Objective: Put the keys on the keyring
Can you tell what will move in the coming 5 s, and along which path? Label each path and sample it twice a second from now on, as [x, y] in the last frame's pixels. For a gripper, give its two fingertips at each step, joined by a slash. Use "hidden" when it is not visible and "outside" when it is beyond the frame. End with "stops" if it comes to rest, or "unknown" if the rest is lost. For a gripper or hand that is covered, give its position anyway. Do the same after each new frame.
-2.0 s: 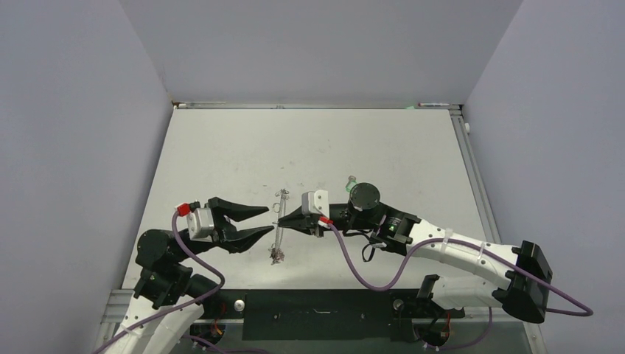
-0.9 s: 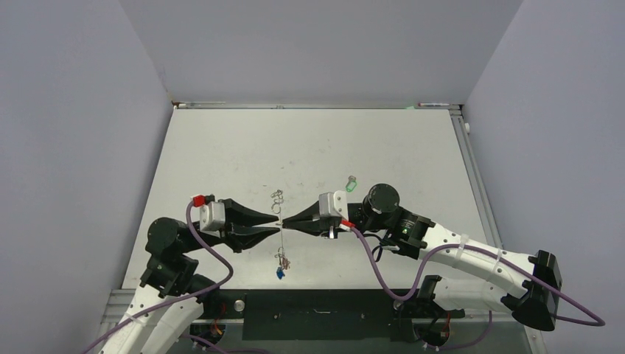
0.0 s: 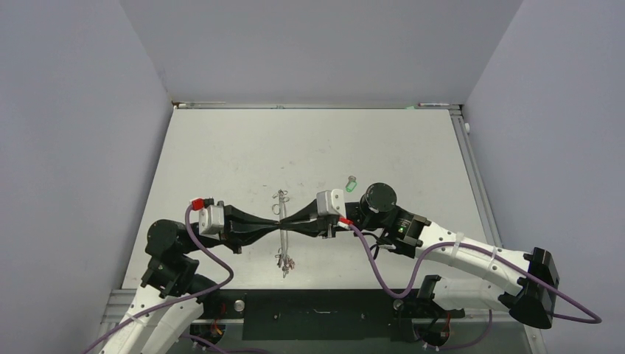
large metal keyring with clips and keys: [283, 231] [281, 227] [277, 222] [268, 211] [263, 207] stops
key with green tag: [351, 184] hidden hidden [351, 184] [351, 184] [351, 184] [351, 184] [341, 190] [330, 196] [324, 210] [324, 225]
robot's left gripper: [279, 222]/[279, 225] [276, 218]/[277, 220] [275, 213]/[275, 214] [265, 201]/[267, 203] [261, 198]/[262, 199] stops
robot's right gripper: [280, 227]/[279, 221] [300, 214]/[312, 178] [316, 186]/[343, 164] [338, 165]/[366, 164] [340, 171]/[357, 168] [348, 178]/[359, 175] [352, 179]/[355, 178] [349, 179]/[352, 178] [329, 187]/[332, 186] [315, 205]/[317, 204] [310, 229]/[311, 228]

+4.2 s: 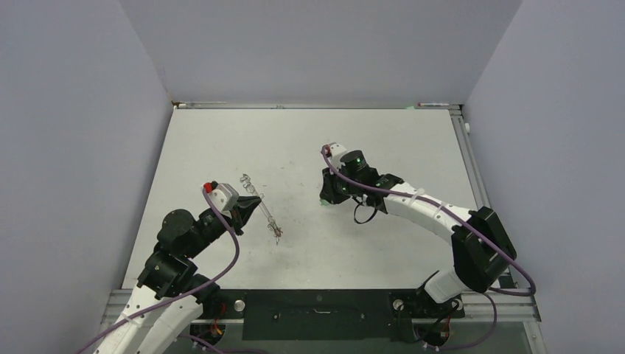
large metal keyring with clips and keys: [261, 206] [261, 206] [261, 206] [261, 206] [264, 208] [269, 212] [273, 215] [276, 218] stops
key with green tag: [324, 201] [324, 217] [324, 232] [322, 243] [314, 221] [308, 219] [303, 218] [296, 218] [288, 220] [282, 221] [281, 221]
robot's left gripper: [259, 197]/[260, 198] [260, 197]/[261, 198] [261, 197]/[263, 199] [259, 197]/[260, 198] [262, 199]/[263, 201] [267, 204]/[268, 206] [272, 207]/[273, 209] [274, 210]/[275, 212] stops
robot's right gripper: [321, 196]/[323, 194] [307, 221]/[309, 220] [319, 230]/[321, 229] [325, 235]/[327, 234] [314, 218]/[316, 216] [311, 214]/[312, 212] [308, 216]/[308, 213] [297, 211]/[297, 208] [289, 213]/[289, 210] [283, 216]/[282, 213] [281, 213]/[281, 210]

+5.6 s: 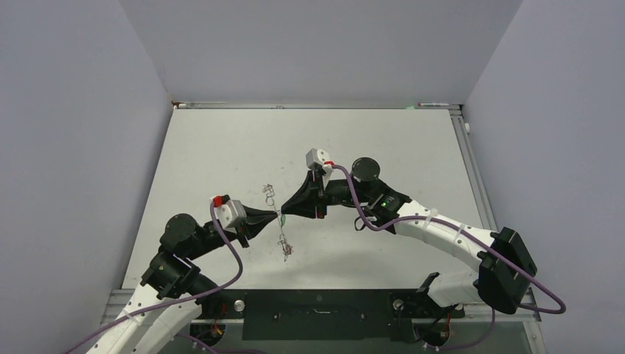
robot's right gripper: [282, 210]/[282, 207] [283, 206]/[283, 204] [283, 208]/[283, 201] [289, 220]/[288, 196] [286, 226]/[284, 212] [282, 229]/[281, 219] [282, 228]/[280, 217] [282, 224]/[280, 212] [282, 223]/[280, 213] stops

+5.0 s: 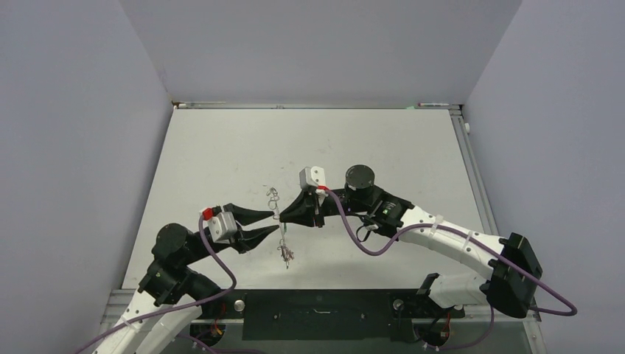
large metal keyring with clips and keys: [280, 226] [284, 223] [287, 220] [294, 224] [296, 230] [295, 238] [294, 238] [294, 234] [290, 236] stops
key with green tag: [285, 228] hidden hidden [300, 231] [301, 235] [301, 236] [300, 237] [300, 237] [296, 237] [290, 237] [286, 238]
robot's left gripper: [274, 213]/[278, 224] [267, 205]/[275, 222] [271, 210]/[276, 220] [284, 222]/[286, 232] [288, 227]/[290, 234] [287, 221]/[290, 234] [286, 223]/[288, 231] [288, 226]/[289, 231] [289, 229]/[289, 232] [284, 228]/[284, 230] [279, 224]/[279, 226]
robot's right gripper: [280, 219]/[280, 215] [281, 218]/[282, 215] [290, 223]/[291, 219] [295, 225]/[295, 221] [296, 231]/[295, 227] [295, 233]/[295, 229] [294, 233]/[294, 229] [294, 235]/[293, 231] [291, 235]/[290, 231] [287, 236]/[286, 214] [291, 234]/[292, 213]

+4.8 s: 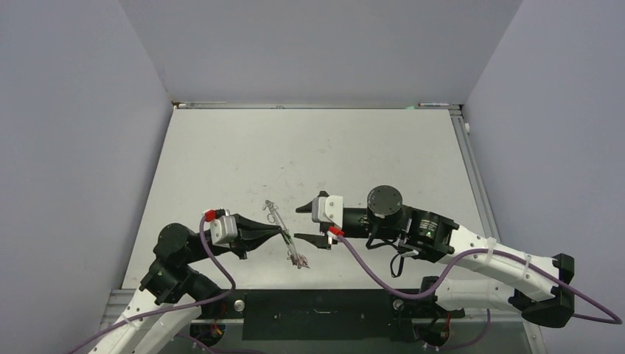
large metal keyring with clips and keys: [286, 235] [284, 235] [281, 235] [273, 230] [272, 229] [273, 229] [276, 230] [290, 221] [295, 229] stops
key with green tag: [287, 239] [283, 237] [278, 235] [279, 234] [277, 236] [279, 237] [282, 236] [297, 225] [306, 232] [307, 236] [307, 238]
robot's left gripper: [281, 227]/[281, 229] [276, 221]/[276, 223] [274, 222]/[275, 224] [273, 220]/[274, 222] [272, 218]/[273, 220] [271, 217]/[271, 219] [269, 210]/[274, 225] [271, 211]/[277, 231] [288, 211]/[290, 227] [298, 224]/[298, 232] [300, 226]/[300, 233]
robot's right gripper: [294, 234]/[295, 210] [287, 229]/[288, 210] [280, 229]/[279, 214] [276, 232]/[275, 219] [273, 229]/[272, 221] [271, 228]/[270, 224] [276, 227]/[275, 223] [291, 216]/[291, 212] [301, 226]/[301, 222] [301, 234]/[300, 230] [302, 233]/[301, 229]

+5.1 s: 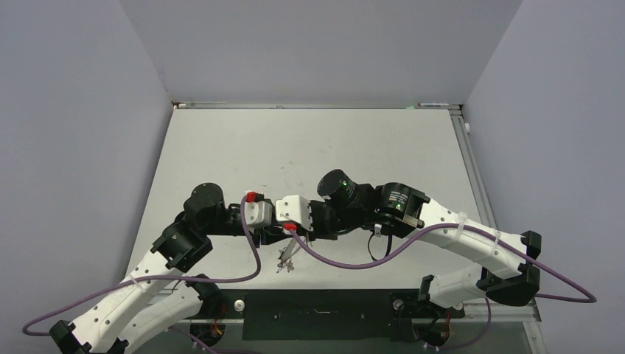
large metal keyring with clips and keys: [294, 234] [295, 235] [298, 235] [298, 237] [296, 232] [289, 224] [284, 222] [282, 224] stops
key with green tag: [308, 239] [308, 239] [309, 240] [307, 240] [301, 232] [293, 226] [288, 228] [285, 229] stops
robot's left gripper: [300, 226]/[300, 233] [300, 225]/[300, 233] [301, 227]/[301, 232] [301, 224]/[301, 233] [300, 226]/[300, 228] [288, 208]/[288, 211] [279, 212]/[279, 215] stops
robot's right gripper: [302, 233]/[301, 229] [302, 233]/[301, 229] [302, 234]/[302, 230] [302, 233]/[302, 229] [302, 233]/[301, 228] [311, 235]/[313, 204] [287, 224]/[289, 209] [285, 217]/[287, 208] [285, 220]/[286, 213] [284, 220]/[285, 214] [281, 221]/[282, 217]

